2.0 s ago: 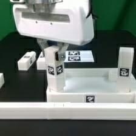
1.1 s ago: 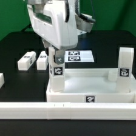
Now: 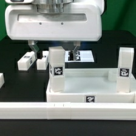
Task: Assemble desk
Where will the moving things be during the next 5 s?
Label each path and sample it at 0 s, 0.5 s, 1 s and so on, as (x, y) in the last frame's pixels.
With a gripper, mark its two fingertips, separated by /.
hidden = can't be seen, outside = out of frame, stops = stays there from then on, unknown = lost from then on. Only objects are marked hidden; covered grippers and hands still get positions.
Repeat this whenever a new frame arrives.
gripper: (42, 58)/(70, 59) (41, 60)/(69, 58) (49, 59)/(62, 58) (49, 59)/(62, 59) (50, 58)/(59, 60) (52, 58)/(57, 61) (49, 56)/(62, 63) (44, 58)/(67, 61) (41, 60)/(69, 59) (40, 61)/(68, 58) (48, 61)/(61, 59)

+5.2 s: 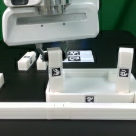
gripper: (48, 60)/(61, 59) (49, 60)/(60, 60) (51, 59)/(59, 62) (48, 58)/(63, 63) (43, 59)/(69, 61) (41, 62)/(69, 59) (41, 63)/(67, 58) (48, 62)/(60, 60) (47, 61)/(59, 61) (48, 60)/(58, 61) (50, 60)/(58, 62)

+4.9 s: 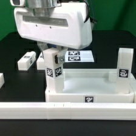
white tagged desk leg: (54, 71) (55, 71) (55, 71) (55, 71) (54, 71) (53, 71) (53, 71) (50, 71) stops
white tagged desk leg: (124, 71) (124, 71) (124, 71) (124, 71) (124, 71) (123, 72) (123, 72) (121, 75) stops
white desk top: (90, 87) (90, 87) (90, 87) (90, 87) (90, 87) (89, 88) (89, 88) (86, 89) stops
gripper: (49, 60)/(58, 62) (45, 59)/(67, 63) (41, 61)/(69, 61) (40, 63)/(68, 59) (45, 63)/(60, 60) (47, 62)/(59, 60) (46, 61)/(59, 61) (45, 60)/(56, 62) (39, 60)/(63, 63) (53, 47)/(76, 50) (58, 48)/(79, 51)

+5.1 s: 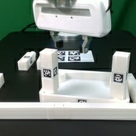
white tagged desk leg: (50, 71) (50, 71) (50, 71) (50, 71) (50, 71) (50, 71) (50, 71) (50, 71) (51, 72) (52, 71) (53, 71)
white tagged desk leg: (120, 75) (120, 75) (120, 75) (120, 75) (120, 75) (120, 75) (120, 75) (120, 75) (121, 74) (121, 71) (119, 66)
white desk top: (86, 89) (86, 89) (86, 89) (86, 89) (86, 89) (86, 89) (86, 89) (86, 89) (87, 88) (86, 87) (84, 83)
gripper: (61, 48)/(81, 52) (62, 49)/(83, 53) (66, 50)/(84, 55) (68, 51)/(83, 57) (75, 53)/(80, 61) (80, 57)/(78, 67) (78, 67)/(76, 78) (77, 71)/(76, 79) (76, 75)/(76, 76) (70, 71)/(70, 72) (63, 70)/(63, 71)

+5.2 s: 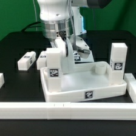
white tagged desk leg: (54, 70) (70, 72) (88, 70) (98, 67) (108, 64) (109, 59) (108, 55) (105, 52) (91, 51) hidden hidden
white tagged desk leg: (118, 64) (117, 58) (111, 52) (104, 47) (95, 45) hidden hidden hidden (39, 49) (46, 53) (53, 56)
white desk top: (82, 82) (82, 80) (83, 78) (81, 76) (84, 76) (81, 75) (77, 75) (73, 75) (62, 78) (74, 83) (84, 87)
white tagged desk leg: (42, 61) (42, 61) (42, 61) (42, 61) (42, 61) hidden hidden (41, 61) (40, 61) stops
gripper: (63, 70)/(63, 71) (57, 71)/(58, 72) (54, 73)/(56, 74) (56, 76)/(58, 76) (59, 78)/(62, 78) (59, 79)/(61, 79) (66, 81)/(68, 80) (71, 83)/(72, 83) (72, 86)/(73, 85) (89, 91)/(89, 89) (98, 95)/(98, 93)

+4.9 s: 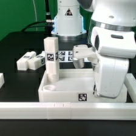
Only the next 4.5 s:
white tagged desk leg: (52, 56) (58, 56) (59, 57) stops
white desk top: (83, 87) (89, 87) (89, 88) stops
gripper: (97, 95)/(97, 93) (103, 95)/(103, 94) (103, 91)/(102, 85) (85, 78)/(85, 67) (81, 78)/(84, 67) (57, 69)/(78, 63) (34, 63)/(63, 61) (27, 62)/(56, 61) (3, 58)/(27, 59) outside/(24, 59)

